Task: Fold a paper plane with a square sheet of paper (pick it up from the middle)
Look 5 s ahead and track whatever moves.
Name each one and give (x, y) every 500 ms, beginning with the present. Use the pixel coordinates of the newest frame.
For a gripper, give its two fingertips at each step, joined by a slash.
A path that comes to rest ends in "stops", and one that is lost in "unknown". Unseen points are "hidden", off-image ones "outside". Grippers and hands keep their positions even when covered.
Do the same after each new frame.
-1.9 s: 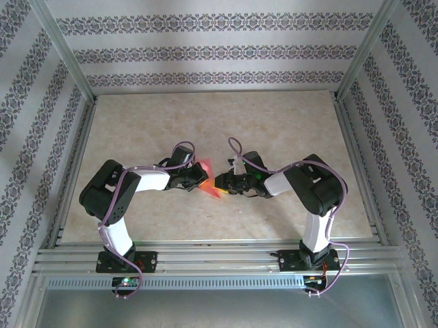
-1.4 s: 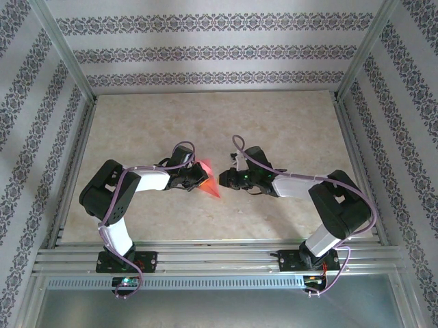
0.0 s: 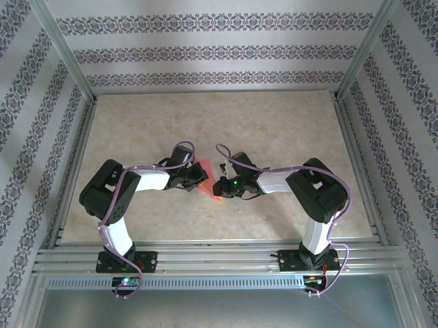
robot's left gripper: (206, 179)/(207, 179) (206, 179)/(207, 179) (206, 180)/(207, 179) (206, 180)/(207, 179) (206, 180)/(207, 179) (206, 180)/(207, 179) (207, 180)/(209, 178) (211, 184)/(212, 183) (209, 186)/(210, 185) (203, 176)/(204, 176) (189, 163)/(191, 162)

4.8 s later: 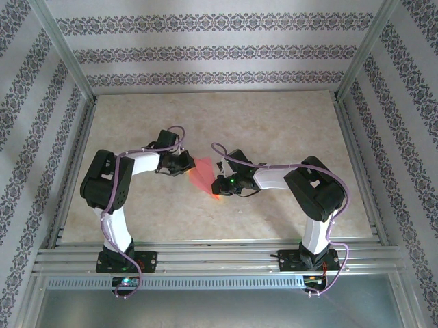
robot's left gripper: (193, 167)/(194, 167) (188, 159)/(189, 158) (199, 171)/(200, 171) (194, 165)/(196, 164) (189, 160)/(191, 159) (182, 154)/(184, 153) (201, 171)/(202, 170) stops
robot's right gripper: (213, 193)/(214, 193) (213, 193)/(214, 193) (213, 193)/(214, 193) (213, 193)/(214, 193) (212, 192)/(213, 192) (212, 192)/(213, 192) (213, 193)/(214, 193) (211, 188)/(212, 188) (213, 190)/(214, 190) (216, 196)/(217, 196) (222, 202)/(223, 202)

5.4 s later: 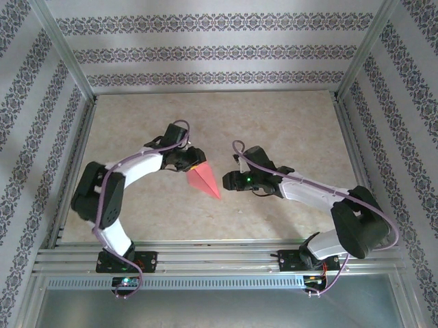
pink folded paper: (202, 177) (202, 177) (202, 177) (199, 171) (193, 162) (178, 162) (176, 167) (188, 171) (200, 174) stops
robot's left gripper: (198, 165)/(204, 161) (194, 177)/(202, 170) (198, 175)/(203, 170) (204, 167)/(206, 165) (202, 163)/(202, 163) (178, 147)/(179, 147) (191, 163)/(191, 164) (201, 168)/(206, 170) (226, 171)/(239, 172) (193, 178)/(200, 178) (193, 179)/(194, 179)
robot's right gripper: (224, 183)/(232, 182) (223, 178)/(231, 179) (222, 175)/(230, 176) (222, 175)/(230, 176) (229, 169)/(243, 171) (244, 162)/(264, 165) (253, 163)/(274, 169) (262, 163)/(282, 173) (266, 165)/(284, 176) (246, 168)/(264, 177) (230, 168)/(246, 177)

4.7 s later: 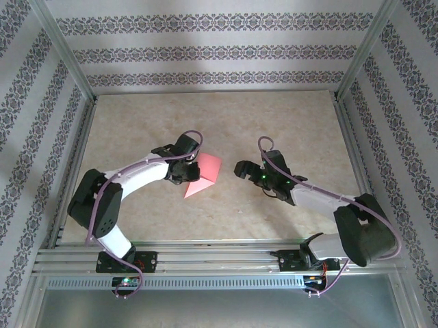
pink folded paper: (203, 174) (201, 174) (200, 173) (199, 172) (199, 172) (199, 172) (205, 172) (220, 175) (231, 176) (236, 177) (237, 178)
robot's left gripper: (192, 177)/(196, 177) (191, 181)/(192, 181) (189, 180)/(190, 179) (189, 180)/(190, 180) (189, 180)/(190, 180) (190, 180)/(190, 180) (189, 178)/(194, 177) (204, 175)/(216, 177) (219, 182)/(229, 192) (224, 184)/(230, 194) (225, 183)/(229, 188)
robot's right gripper: (238, 168)/(255, 176) (226, 168)/(241, 176) (213, 170)/(223, 177) (210, 176)/(216, 181) (208, 176)/(213, 180) (207, 174)/(210, 177) (211, 176)/(211, 176) (228, 177)/(228, 177) (239, 178)/(239, 178) stops

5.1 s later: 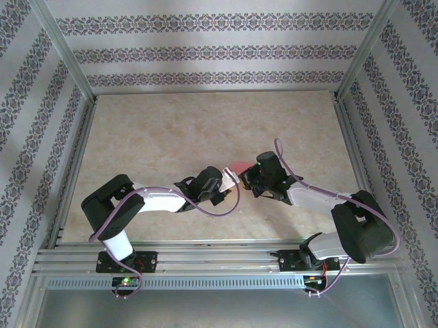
robot's left gripper: (226, 183)/(229, 188) (223, 183)/(224, 184) (230, 184)/(231, 184) (234, 191)/(235, 191) stops
robot's right gripper: (239, 178)/(240, 179) (242, 167)/(250, 179) (246, 163)/(256, 170) (249, 171)/(259, 176) (244, 177)/(255, 182) (242, 176)/(253, 182) (239, 170)/(250, 175) (238, 173)/(249, 177) (237, 173)/(249, 177) (239, 174)/(251, 178) (240, 175)/(251, 178)

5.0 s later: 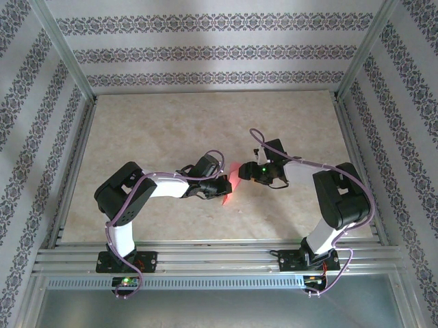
robot's left gripper: (231, 191)/(231, 191) (230, 191)/(233, 190) (227, 186)/(233, 184) (228, 182)/(234, 181) (227, 181)/(236, 183) (228, 184)/(235, 186) (232, 184)/(232, 184) (233, 184)/(233, 184) (232, 186)/(232, 186) stops
robot's right gripper: (240, 175)/(251, 178) (239, 175)/(252, 179) (239, 175)/(252, 179) (238, 175)/(252, 179) (238, 175)/(252, 179) (238, 175)/(252, 179) (238, 174)/(252, 178) (243, 171)/(255, 176) (243, 170)/(253, 174) (240, 168)/(246, 171) (234, 175)/(235, 175)

